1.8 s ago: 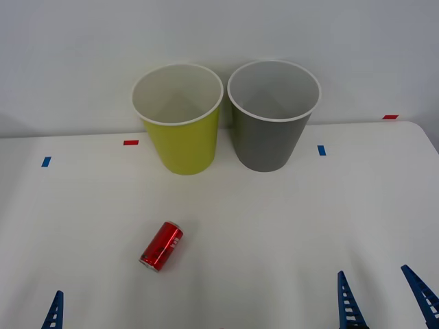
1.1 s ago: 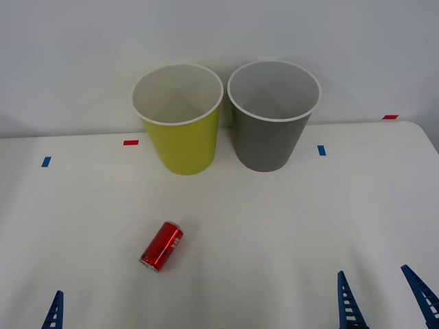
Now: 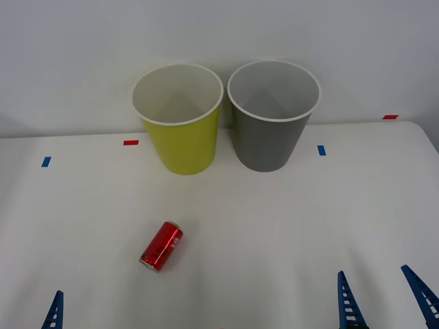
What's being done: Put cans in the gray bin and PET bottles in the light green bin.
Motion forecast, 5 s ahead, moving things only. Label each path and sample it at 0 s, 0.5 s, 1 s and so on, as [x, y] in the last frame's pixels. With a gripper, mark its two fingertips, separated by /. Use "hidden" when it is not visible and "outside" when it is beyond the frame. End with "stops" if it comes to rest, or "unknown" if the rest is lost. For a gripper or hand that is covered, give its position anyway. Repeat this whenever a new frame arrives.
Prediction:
robot's left gripper: [57, 295]/outside [57, 295]/outside [59, 296]/outside [71, 290]/[14, 283] [103, 281]/[55, 260] [130, 266]/[88, 239] [146, 253]/[107, 222] [162, 253]/[125, 221] [171, 255]/[135, 225] [174, 260]/[139, 232] [182, 257]/[146, 231]

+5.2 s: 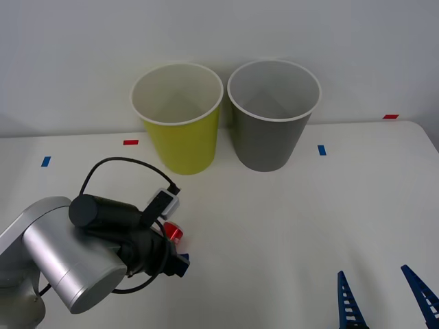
red soda can: [162, 246] [162, 246] [162, 246] [162, 246] [162, 246] [162, 246] [160, 246] [159, 235] [163, 219] [165, 208] [171, 161]
robot's left gripper: [185, 256]/[149, 231] [185, 254]/[148, 231] [187, 253]/[151, 231] [182, 254]/[146, 234] [186, 254]/[150, 235] [184, 254]/[148, 234] [173, 246]/[160, 239] [167, 232]/[166, 232] [170, 214]/[170, 214] [174, 209]/[173, 209] [184, 157]/[183, 156]

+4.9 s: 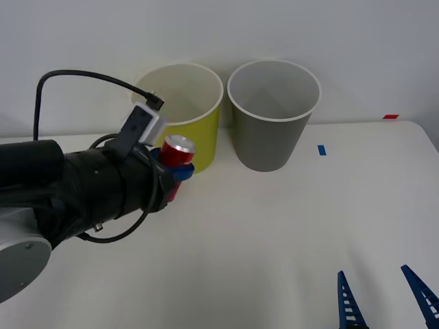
red soda can: [172, 169] [163, 111] [162, 50] [183, 21] [219, 16] [255, 11] [279, 10] [284, 15] [289, 21] hidden hidden
robot's left gripper: [183, 164]/[183, 163] [177, 107]/[176, 106] [173, 36]/[172, 35] [201, 0]/outside outside outside outside [293, 3]/[292, 3] [301, 8]/[300, 7] [307, 12]/[295, 8] [328, 16]/outside

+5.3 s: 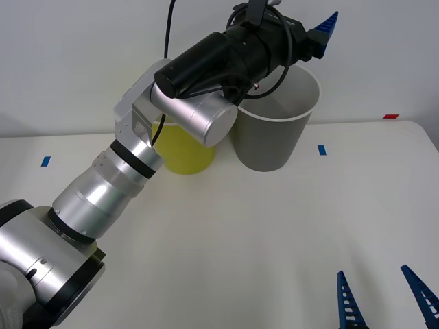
robot's left gripper: [333, 16]/outside [321, 9]/outside [231, 20]/outside [159, 65]/[102, 44] [126, 107]/[68, 90] [113, 138]/[56, 124] [115, 181]/[61, 170] [103, 229]/[48, 218] [90, 243]/[34, 237] [77, 252]/[18, 242] [62, 279]/outside

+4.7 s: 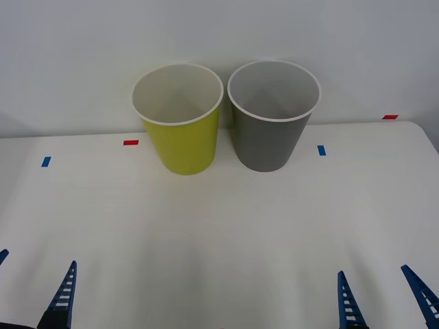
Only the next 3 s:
robot's left gripper: [70, 266]/[8, 255] [61, 283]/outside stops

